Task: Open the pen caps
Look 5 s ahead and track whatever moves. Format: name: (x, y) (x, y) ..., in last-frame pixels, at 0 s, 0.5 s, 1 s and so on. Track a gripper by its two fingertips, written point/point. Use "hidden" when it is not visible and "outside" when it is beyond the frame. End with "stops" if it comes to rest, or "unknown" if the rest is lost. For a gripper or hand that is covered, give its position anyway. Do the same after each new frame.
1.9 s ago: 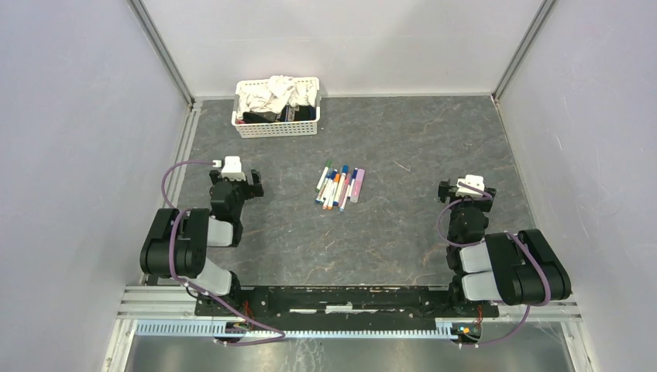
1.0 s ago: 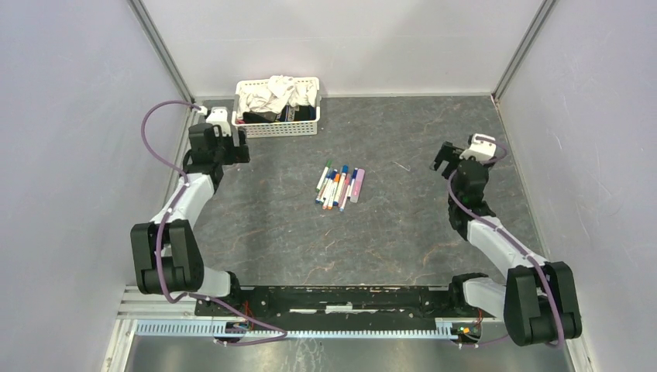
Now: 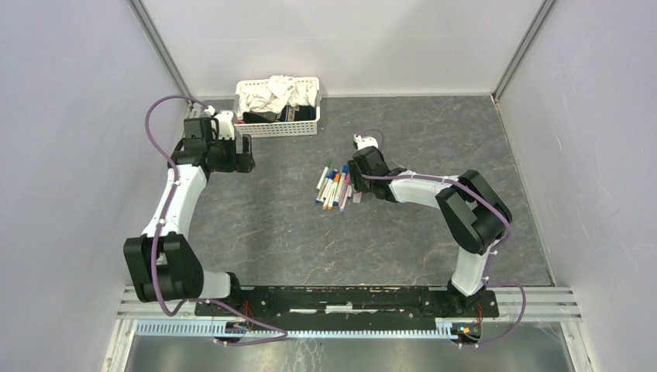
pink highlighter body: (358, 189) (351, 197) (343, 205) (334, 213) (321, 218) (311, 222) (310, 222) (313, 223) (336, 227) (360, 220) (391, 210)
robot's left gripper: (227, 162)/(253, 164) (231, 166)/(257, 167) (247, 170)/(268, 178) (276, 176)/(282, 206) (292, 193)/(286, 223) (298, 203)/(292, 218) (294, 210)/(292, 215) (295, 210)/(293, 215) (272, 184)/(271, 189) (272, 194)/(272, 199) (277, 203)/(278, 208)
robot's right gripper: (355, 183)/(369, 180) (360, 185)/(368, 184) (358, 193)/(363, 191) (327, 211)/(329, 209) (308, 212)/(308, 210) (300, 219)/(301, 217) (297, 221)/(298, 218) (300, 221)/(300, 220) (334, 241)/(335, 239) (359, 215)/(361, 214) (386, 202)/(391, 201)

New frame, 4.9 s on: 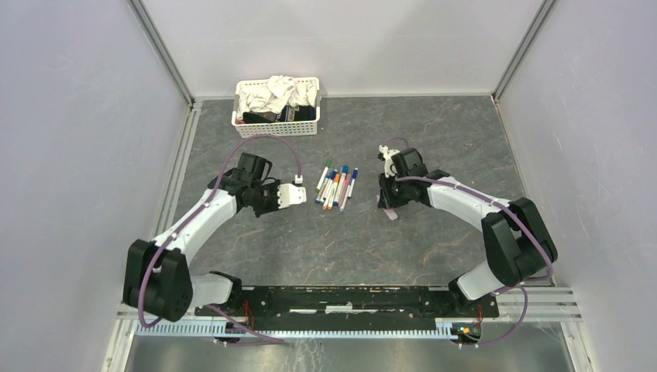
pink highlighter body: (388, 210) (410, 210) stops
robot's left gripper: (277, 203)/(277, 208) (276, 204)/(277, 208) (275, 185)/(283, 210) (272, 157)/(287, 181) (268, 165)/(284, 188) (267, 170)/(283, 193) (266, 172)/(282, 195) (265, 172)/(281, 195) (266, 173)/(282, 196) (267, 174)/(283, 197) (271, 178)/(285, 201)
robot's right gripper: (381, 205)/(385, 203) (406, 206)/(411, 205) (402, 195)/(417, 193) (358, 183)/(367, 181) (352, 188)/(358, 187) (349, 183)/(355, 182) (348, 174)/(353, 173) (354, 176)/(358, 176) (357, 176)/(365, 175) (356, 176)/(364, 175) (363, 180)/(363, 180)

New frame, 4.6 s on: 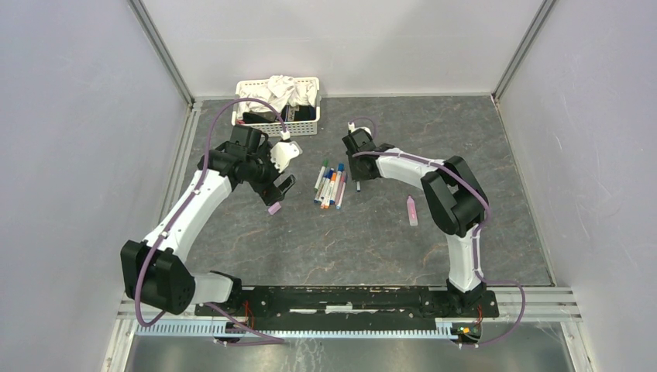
thin white pen: (357, 179) (345, 193) (332, 207) (307, 223) (303, 224) (305, 223) (321, 221) (363, 215) (389, 206) stops
dark blue pen cap: hidden hidden (320, 196) (292, 216) hidden hidden hidden hidden hidden hidden hidden
robot's left gripper: (268, 175)/(283, 197) (273, 181)/(286, 204) (279, 189)/(280, 220) (293, 200)/(285, 228) (289, 212)/(287, 218) (288, 213)/(288, 213) (289, 209)/(289, 209) (272, 201)/(272, 201) (283, 205)/(283, 205) (283, 203)/(285, 209) (274, 166)/(287, 188)
robot's right gripper: (357, 177)/(363, 176) (367, 186)/(367, 186) (329, 204)/(329, 204) (301, 219)/(301, 219) (297, 221)/(297, 221) (295, 223)/(295, 221) (310, 226)/(310, 226) (358, 216)/(358, 216) (388, 205)/(388, 205) (389, 201)/(393, 201) (386, 197)/(397, 196)

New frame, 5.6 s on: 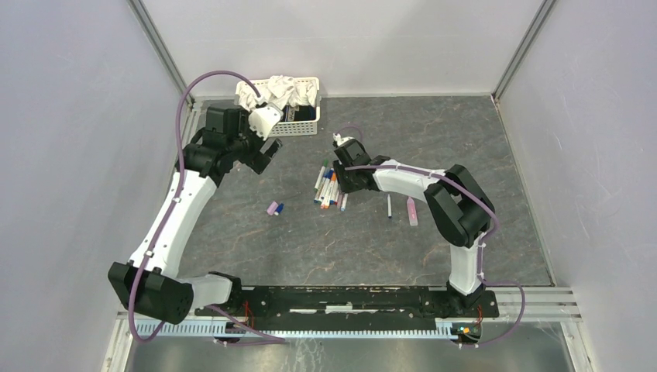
white marker with light blue end: (345, 195) (348, 196) (351, 197) (354, 198) (358, 199) (343, 207) (315, 226) (311, 229) (311, 228) (321, 231) (357, 221)
light blue marker cap: hidden hidden hidden hidden hidden (330, 193) (298, 212) hidden hidden hidden hidden
robot's left gripper: (244, 135)/(268, 156) (249, 147)/(272, 168) (251, 150)/(273, 171) (253, 152)/(274, 174) (256, 155)/(277, 176) (281, 181)/(289, 210) (293, 202)/(291, 230) (291, 221)/(289, 228) (289, 225)/(289, 226) (289, 220)/(289, 222) (269, 195)/(269, 196)
robot's right gripper: (341, 188)/(348, 186) (345, 190)/(350, 188) (353, 192)/(356, 192) (353, 194)/(360, 191) (358, 196)/(358, 196) (341, 201)/(341, 201) (308, 224)/(308, 224) (304, 228)/(304, 228) (299, 228)/(302, 225) (305, 224)/(305, 224) (344, 223)/(344, 223)

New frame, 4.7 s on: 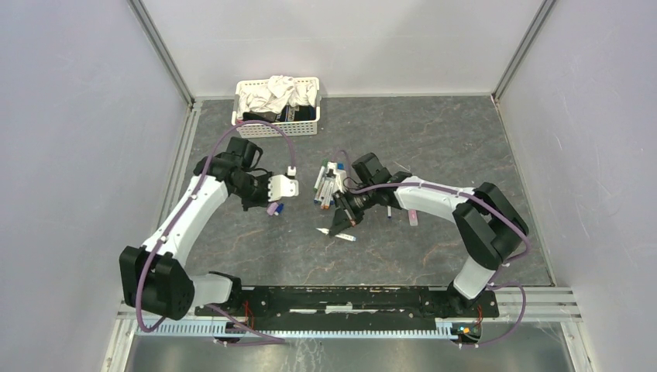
white marker with light blue end: (337, 234) (376, 208) (391, 208) (404, 209) stops
thin pink pen: hidden (347, 193) (347, 193) (347, 193) (347, 193) (347, 193) (349, 193) hidden (348, 207) (330, 226) (322, 235)
translucent pink pen cap: hidden (345, 181) (345, 181) (345, 181) hidden hidden hidden hidden (338, 196) (316, 217) (307, 229)
robot's left gripper: (268, 203)/(268, 205) (276, 192)/(276, 194) (278, 194)/(279, 197) (277, 190)/(284, 203) (275, 155)/(286, 170) (248, 135)/(272, 152) (250, 147)/(273, 164) (262, 157)/(281, 176) (289, 188)/(295, 215) (304, 208)/(303, 237) (307, 225)/(305, 237)
robot's right gripper: (330, 234)/(330, 234) (369, 205)/(369, 205) (400, 204)/(400, 204) (401, 204)/(405, 204) (396, 197)/(405, 196) (344, 186)/(355, 182) (346, 196)/(355, 193) (354, 196)/(354, 195) (352, 201)/(352, 201) (330, 231)/(330, 231) (322, 233)/(322, 233)

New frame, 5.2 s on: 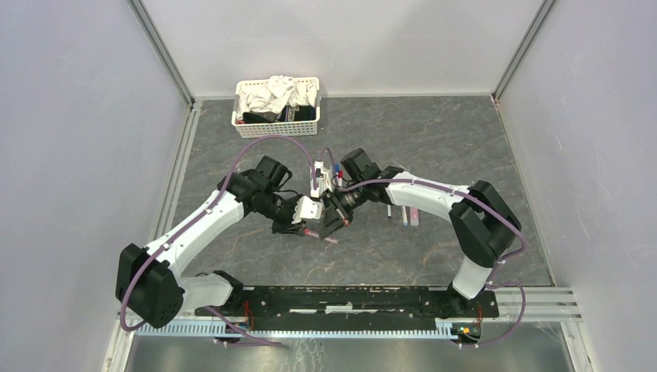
thin pink pen: (320, 236) (319, 235) (318, 233) (317, 233) (329, 232) (353, 225) (368, 215) (378, 212) (388, 209) (394, 207) (394, 207)
translucent pink pen cap: (306, 231) (304, 232) (304, 231) hidden hidden hidden hidden hidden hidden (286, 198) (286, 198)
robot's left gripper: (306, 229)/(305, 235) (305, 232)/(305, 232) (306, 223)/(302, 241) (305, 230)/(304, 233) (307, 222)/(306, 225) (274, 204)/(274, 207) (287, 203)/(287, 205) (287, 201)/(288, 207) (284, 174)/(294, 196) (253, 134)/(275, 156) (253, 152)/(275, 172)
robot's right gripper: (321, 235)/(321, 235) (312, 238)/(314, 235) (310, 237)/(310, 237) (308, 237)/(308, 237) (314, 232)/(314, 232) (343, 240)/(343, 240) (375, 201)/(375, 201) (396, 198)/(396, 198) (392, 201)/(401, 200) (368, 182)/(376, 180) (340, 185)/(346, 183)

